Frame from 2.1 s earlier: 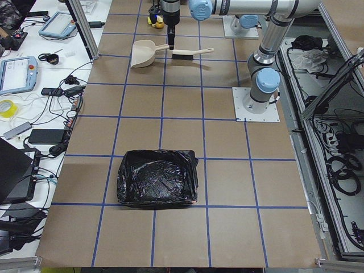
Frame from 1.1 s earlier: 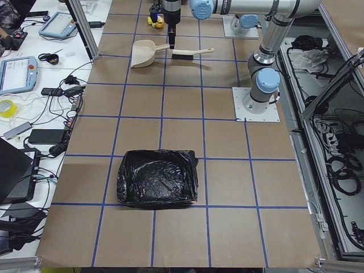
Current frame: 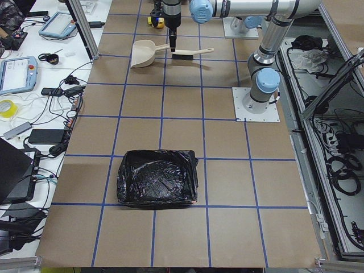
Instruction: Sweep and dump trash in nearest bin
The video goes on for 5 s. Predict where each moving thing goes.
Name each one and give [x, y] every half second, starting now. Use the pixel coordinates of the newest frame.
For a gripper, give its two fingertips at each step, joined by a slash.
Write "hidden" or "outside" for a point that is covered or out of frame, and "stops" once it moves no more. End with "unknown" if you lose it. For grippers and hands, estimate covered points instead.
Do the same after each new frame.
beige dustpan: [146, 53] [146, 53] [146, 53] [146, 53] [146, 53] [146, 53] [145, 53] [145, 53] [140, 38] [133, 20] [137, 12]
robot's left gripper: [173, 52]/[174, 40] [179, 54]/[179, 43] [190, 56]/[190, 45] [197, 56]/[198, 45] [202, 55]/[202, 45] [203, 55]/[204, 45] [203, 55]/[204, 45] [205, 56]/[205, 48] [206, 55]/[206, 51] stops
robot's right gripper: [158, 21]/[160, 14] [155, 36]/[155, 28] [162, 49]/[162, 41] [168, 53]/[168, 45] [169, 53]/[168, 46] [169, 52]/[168, 47] [167, 52]/[167, 47] [166, 52]/[166, 48] [160, 43]/[160, 40] [153, 21]/[153, 18] [158, 2]/outside

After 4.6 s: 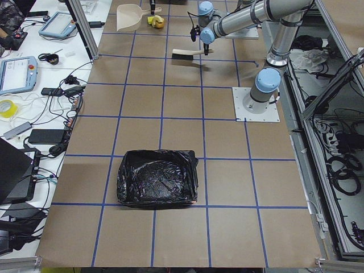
beige dustpan: [132, 16] [138, 11] [144, 6] [150, 2] [155, 1] [157, 2] [156, 4] [157, 6] [158, 7] stops
beige brush with black bristles: [188, 54] [186, 52] [185, 50] [181, 47] [170, 39] [164, 34] [162, 32] [162, 30] [163, 29] stops
robot's left gripper: [206, 56]/[206, 53] [206, 57]/[206, 52] [206, 55]/[206, 52] [199, 45]/[198, 42] [187, 34]/[186, 31] [181, 31]/[180, 28] [178, 28]/[176, 25] [179, 26]/[178, 24] [181, 25]/[179, 22] stops
robot's right gripper: [154, 17]/[153, 14] [159, 0]/outside outside outside outside outside outside outside outside stops

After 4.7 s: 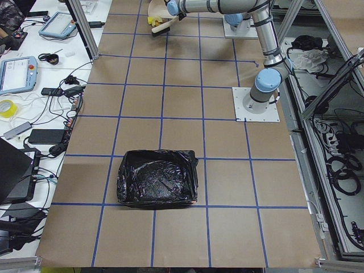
beige brush with black bristles: [164, 27] [164, 27] [163, 26] [162, 25] [161, 21] [160, 17] [160, 13] [162, 10] [164, 6] [157, 12] [151, 19]
yellow sponge: [151, 20] [151, 20] [151, 20] [151, 19] [150, 17] [150, 14] [150, 13] [150, 13] [150, 13] [148, 10] [146, 8]
curved golden bread piece: [157, 20] [157, 20] [157, 19] [156, 19] [156, 15] [156, 11] [156, 10] [156, 11] [156, 12] hidden hidden
round yellow-brown food piece: [160, 24] [160, 24] [160, 23] [160, 22] [160, 18] [160, 15] [160, 13] [160, 13] [160, 13] hidden hidden
robot's left gripper: [181, 21]/[179, 19] [181, 22]/[179, 20] [179, 23]/[178, 20] [177, 24]/[176, 21] [174, 24]/[174, 21] [175, 19]/[174, 17] [178, 16]/[178, 13] [181, 12]/[181, 9] [181, 10]/[181, 7] [176, 15]/[176, 12] [169, 20]/[169, 17]

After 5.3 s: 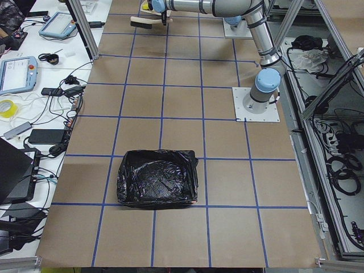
beige brush with black bristles: [147, 22] [159, 34] [171, 46] [177, 49] [182, 50] [184, 51] [186, 53] stops
robot's left gripper: [165, 26]/[166, 23] [170, 39]/[170, 36] [188, 48]/[188, 45] [199, 50]/[199, 47] [201, 51]/[201, 48] [203, 53]/[203, 51] [204, 55]/[204, 53] [204, 56]/[204, 53] [203, 57]/[204, 50] [201, 56]/[202, 48] [186, 50]/[187, 40]

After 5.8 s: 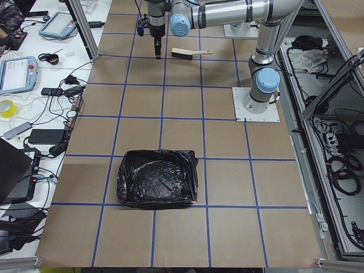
beige dustpan: hidden hidden hidden [126, 28] [130, 42] [133, 53] [134, 55] [138, 52] [141, 50] [143, 50] [145, 51]
robot's left gripper: [159, 60]/[159, 49] [160, 60]/[160, 48] [166, 55]/[167, 44] [168, 55]/[169, 44] stops
robot's right gripper: outside outside [147, 9]/[145, 6] [148, 24]/[148, 22] [152, 43]/[152, 40] [154, 54]/[155, 51] [156, 54]/[156, 51] [160, 50]/[160, 47] [163, 49]/[162, 46] [165, 51]/[165, 47] [167, 50]/[166, 47]

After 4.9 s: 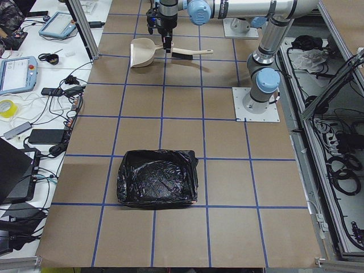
robot's right gripper: [166, 51]/[166, 47] [167, 50]/[166, 47] [167, 51]/[167, 48] [166, 51]/[166, 46] [162, 43]/[162, 34] [156, 15]/[157, 5] outside outside outside outside outside

